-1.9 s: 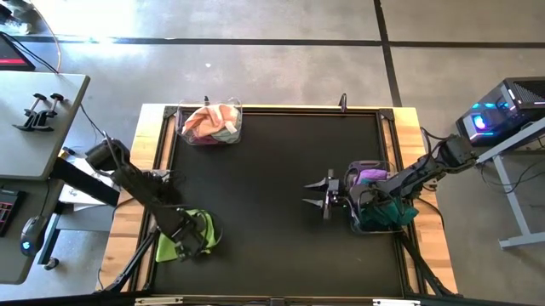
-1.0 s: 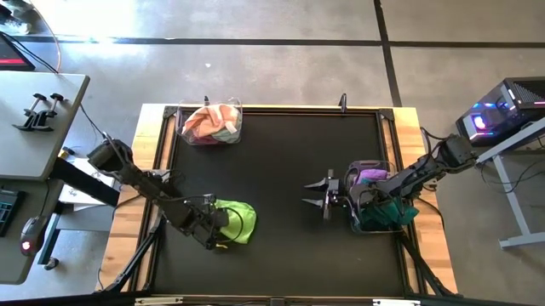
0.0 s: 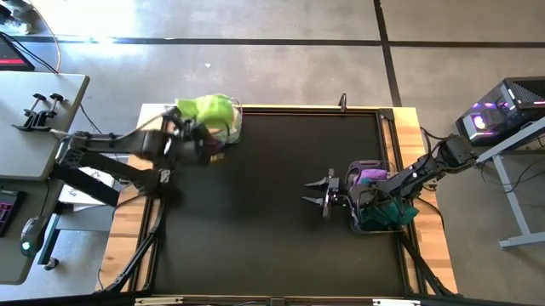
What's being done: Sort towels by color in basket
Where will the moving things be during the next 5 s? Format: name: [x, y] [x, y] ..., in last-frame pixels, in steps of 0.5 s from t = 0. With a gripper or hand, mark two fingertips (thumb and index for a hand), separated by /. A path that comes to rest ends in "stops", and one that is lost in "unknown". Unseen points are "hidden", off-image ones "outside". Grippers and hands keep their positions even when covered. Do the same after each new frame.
left gripper: [201, 120]/[204, 122] [207, 122]/[211, 123] [207, 124]/[211, 125] [203, 123]/[208, 126] [192, 113]/[211, 124] [197, 114]/[216, 124] [214, 124]/[221, 127] [205, 118]/[209, 121] [207, 125]/[211, 126] [206, 123]/[210, 125] [209, 133]/[213, 133]

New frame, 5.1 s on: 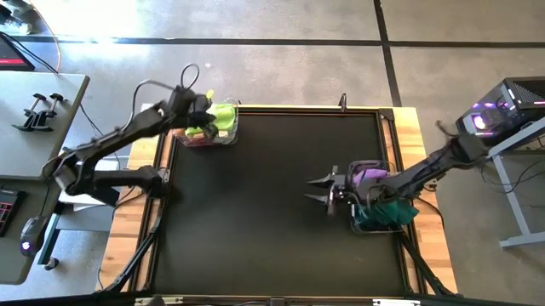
left gripper: [210, 136]/[214, 135] [213, 144]/[214, 145] [216, 153]/[215, 155] [214, 159]/[213, 162] [211, 161]/[211, 164] [211, 163]/[211, 166] [211, 167]/[211, 170] [211, 170]/[211, 171] [211, 175]/[211, 177] [211, 178]/[211, 180] [215, 171]/[215, 173]
right gripper: [307, 182]/[304, 195] [321, 178]/[320, 189] [336, 174]/[336, 184] [339, 174]/[340, 182] [344, 173]/[344, 181] [347, 173]/[347, 180] [344, 176]/[344, 183] [343, 177]/[343, 184] [339, 180]/[340, 187] stops

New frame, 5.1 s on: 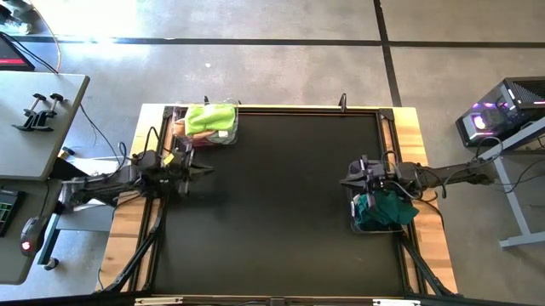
left gripper: [215, 169]/[215, 172] [216, 175]/[216, 177] [217, 173]/[217, 175] [218, 174]/[218, 175] [218, 174]/[218, 176] [218, 176]/[218, 178] stops

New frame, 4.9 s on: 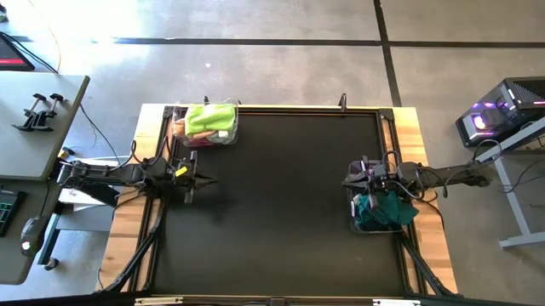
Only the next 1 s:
human hand: outside [35, 269]/[9, 252] [35, 252]/[12, 232]

